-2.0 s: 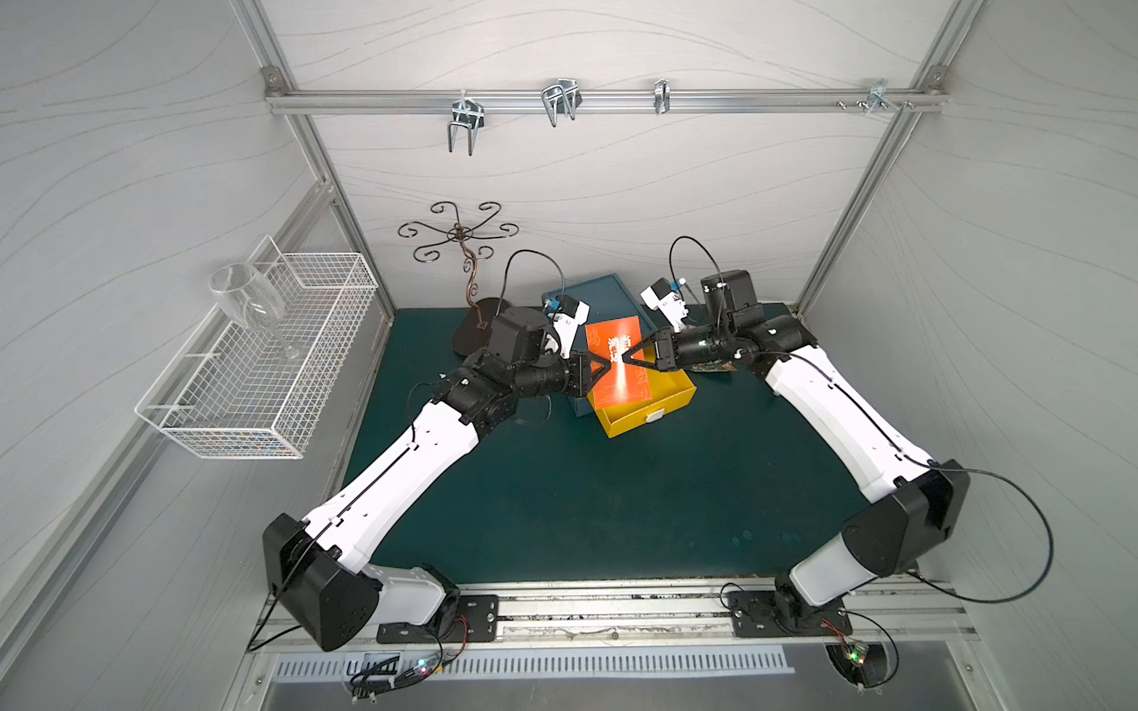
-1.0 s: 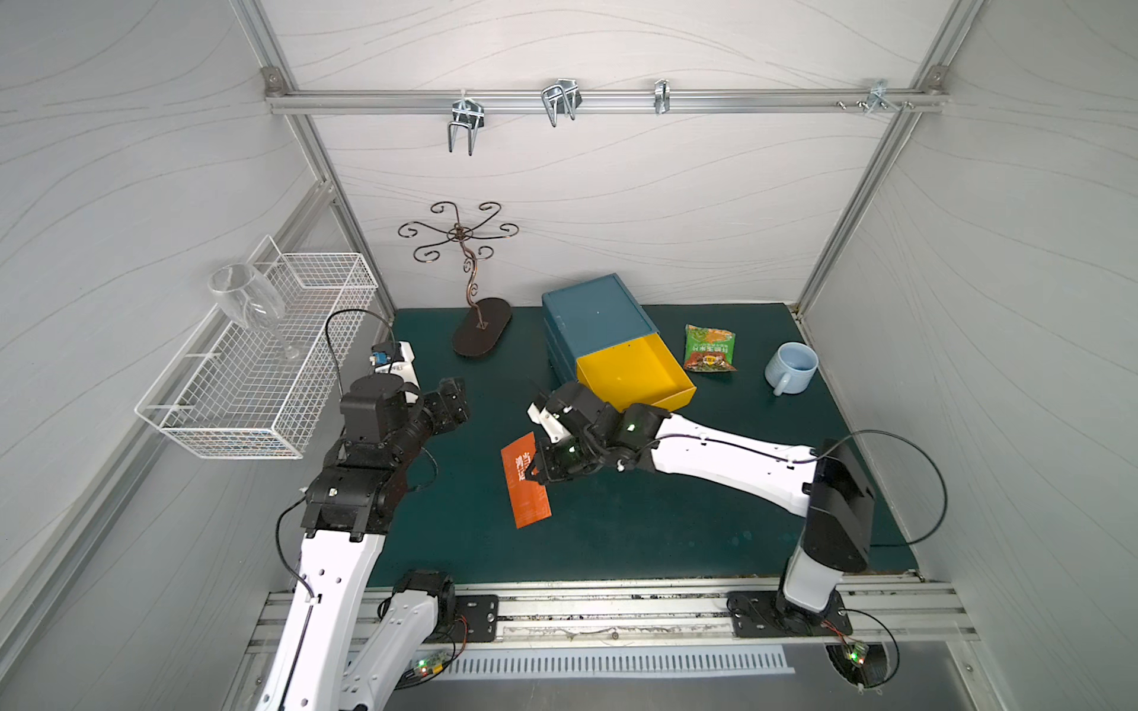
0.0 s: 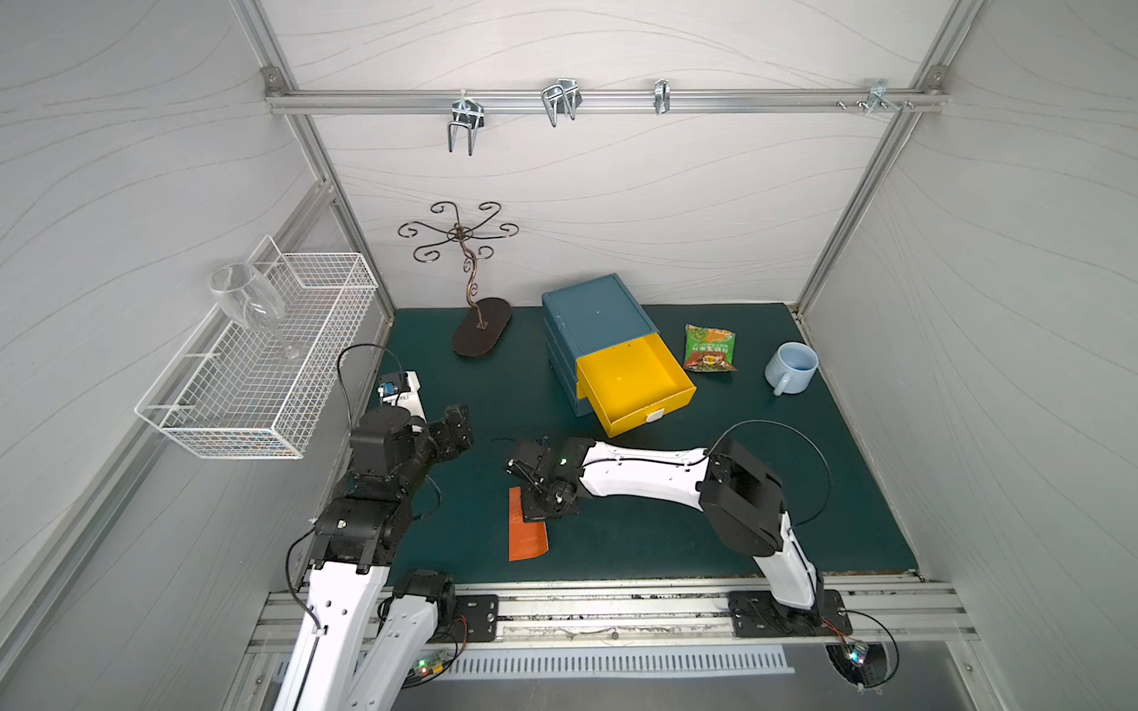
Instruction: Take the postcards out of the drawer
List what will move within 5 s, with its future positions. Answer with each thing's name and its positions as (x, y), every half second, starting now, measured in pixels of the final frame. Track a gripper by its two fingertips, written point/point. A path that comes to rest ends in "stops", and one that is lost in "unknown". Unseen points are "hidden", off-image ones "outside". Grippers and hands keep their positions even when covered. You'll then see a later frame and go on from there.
first yellow drawer: (635, 386) (635, 386) (635, 386) (635, 386) (635, 386) (635, 386) (635, 386) (631, 382) (624, 370) (616, 358) (612, 353)
left gripper: (466, 407)/(471, 443) (468, 409)/(473, 444) (469, 410)/(474, 446) (475, 405)/(480, 441) (509, 348)/(510, 377) (589, 302)/(583, 327) (606, 313)/(599, 336) (613, 316)/(605, 341) stops
right gripper: (525, 512)/(532, 517) (529, 509)/(537, 516) (533, 507)/(541, 516) (517, 489)/(532, 494) (631, 384)/(647, 425) (667, 419)/(679, 450) (649, 421)/(663, 443) (642, 412)/(654, 432) (631, 391)/(644, 409) (619, 371)/(634, 388) (614, 358)/(631, 374)

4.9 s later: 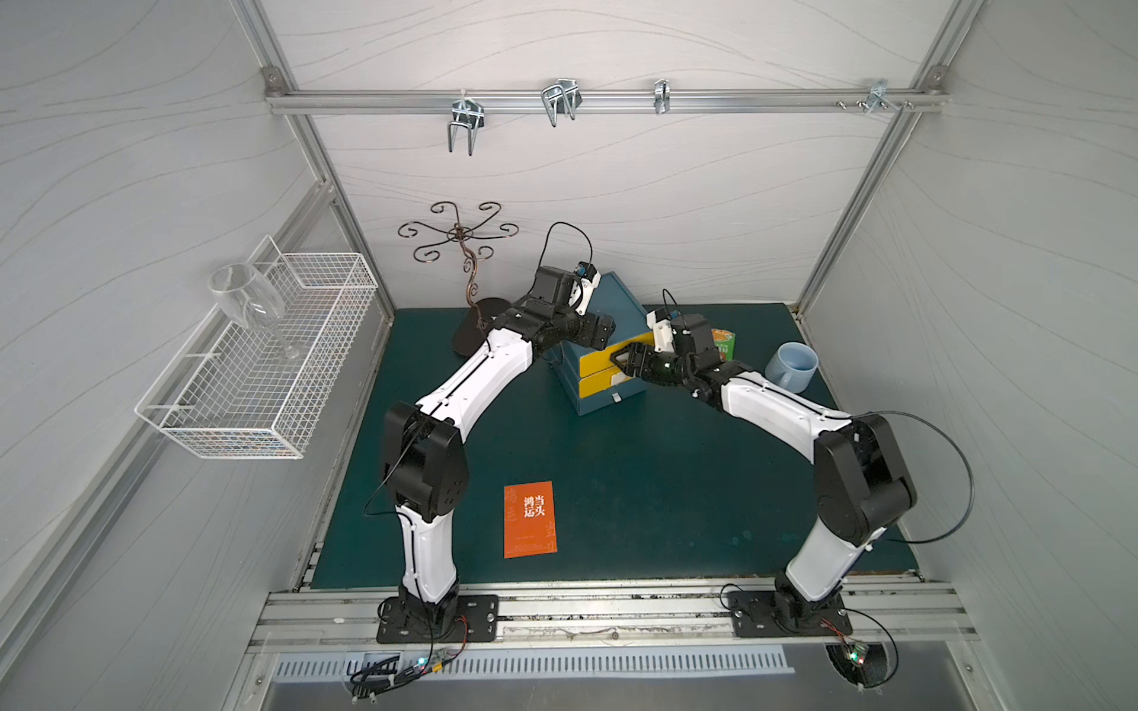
right gripper: (610, 357)/(626, 373) (633, 363)/(651, 379) (637, 371)/(653, 393) (635, 363)/(649, 389) (636, 359)/(648, 388) (634, 362)/(642, 390) (625, 368)/(634, 393) (620, 366)/(629, 393) stops

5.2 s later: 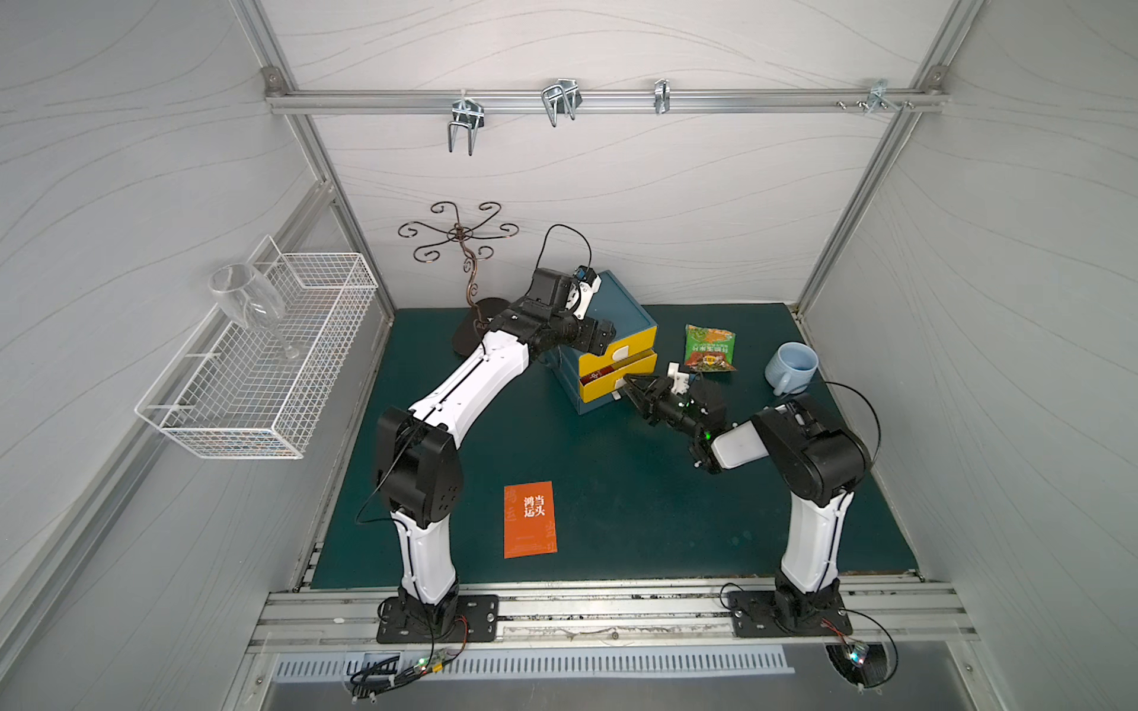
red postcard: (594, 370) (594, 370) (594, 370) (594, 370) (595, 372) (599, 380) (605, 388) stops
right gripper: (624, 377)/(626, 389) (630, 379)/(630, 391) (624, 373)/(624, 391) (621, 374)/(622, 390) (623, 379)/(625, 390) (633, 394)/(633, 404) (642, 413)/(642, 425) (645, 417)/(644, 431) (642, 406)/(640, 421) stops

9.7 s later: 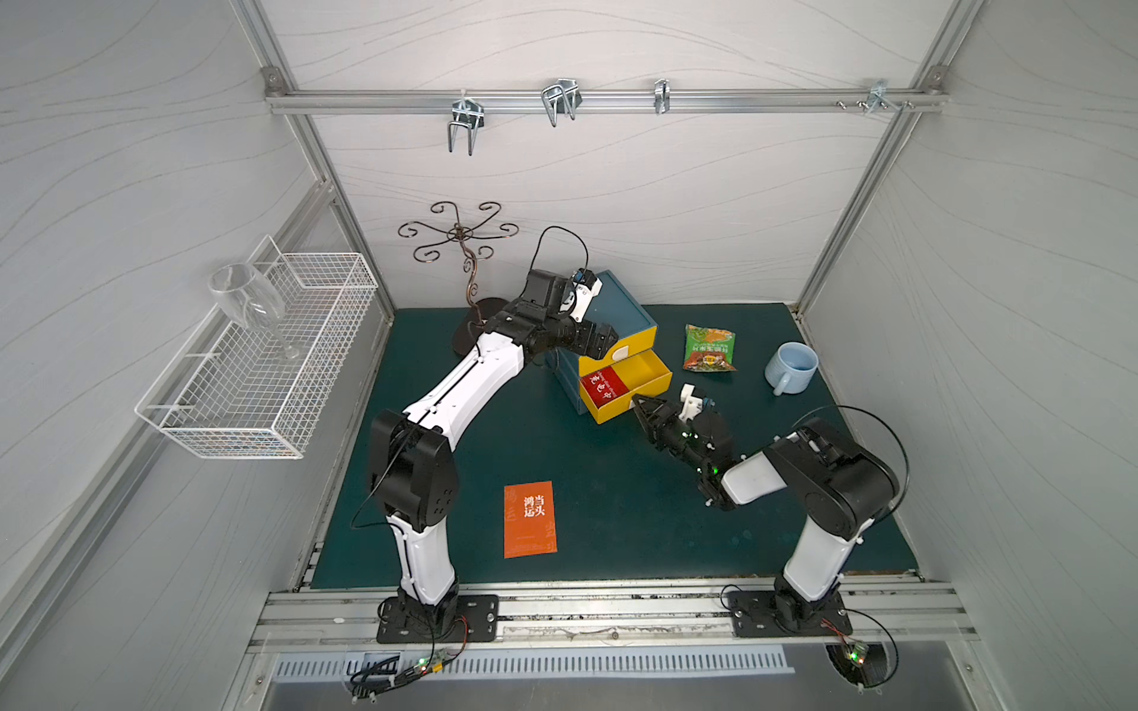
red postcard: (603, 384) (603, 384) (603, 384) (603, 384) (601, 382) (603, 384) (610, 395) (615, 402) stops
left gripper: (619, 334)/(606, 357) (619, 334)/(606, 357) (619, 334)/(606, 357) (619, 334)/(606, 357) (619, 334)/(606, 357) (619, 334)/(606, 357) (619, 334)/(606, 357) (619, 334)/(606, 357) (618, 339)/(606, 361) (614, 360)/(607, 381) (611, 382)/(608, 400)
right gripper: (633, 396)/(635, 411) (642, 407)/(641, 421) (644, 409)/(643, 423) (634, 396)/(636, 414) (630, 395)/(633, 409) (633, 399)/(635, 407) (644, 412)/(644, 419) (651, 418)/(651, 429) (655, 417)/(659, 434) (643, 403)/(648, 418) (630, 389)/(637, 401)

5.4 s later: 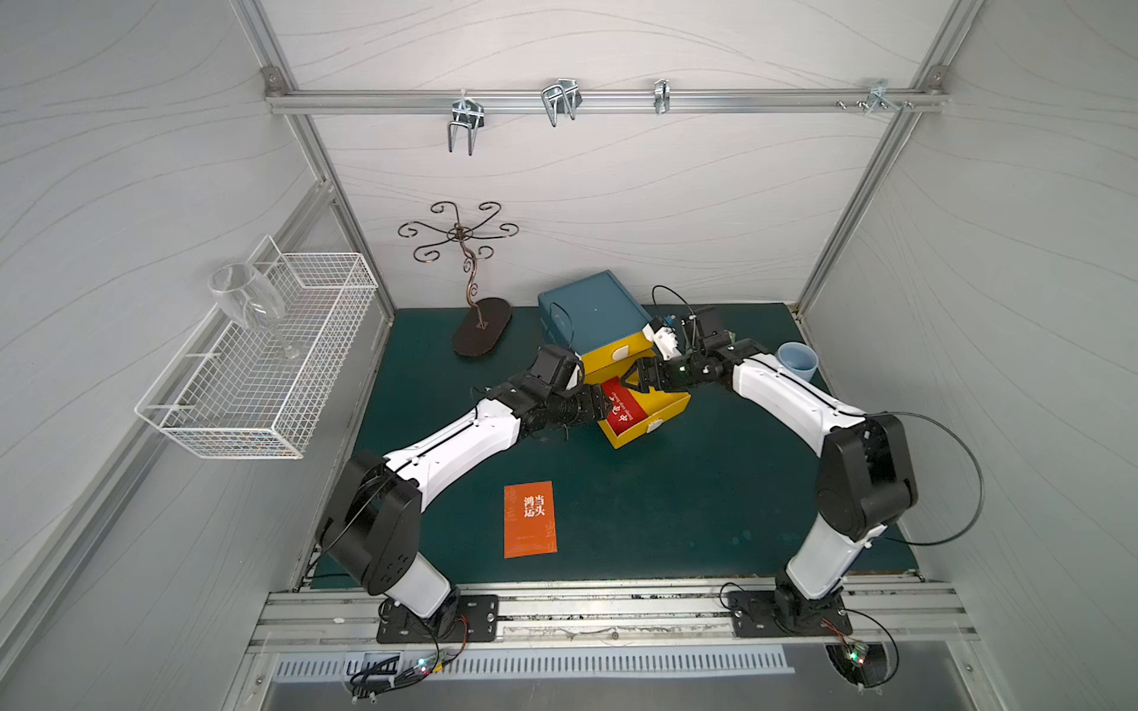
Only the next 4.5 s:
right gripper: (621, 379)/(629, 389) (616, 383)/(623, 399) (613, 393)/(625, 401) (615, 394)/(627, 403) (618, 393)/(629, 402) (616, 402)/(627, 411) (613, 404)/(624, 412) (611, 404)/(622, 410) (610, 401)/(622, 406) (611, 394)/(623, 401)

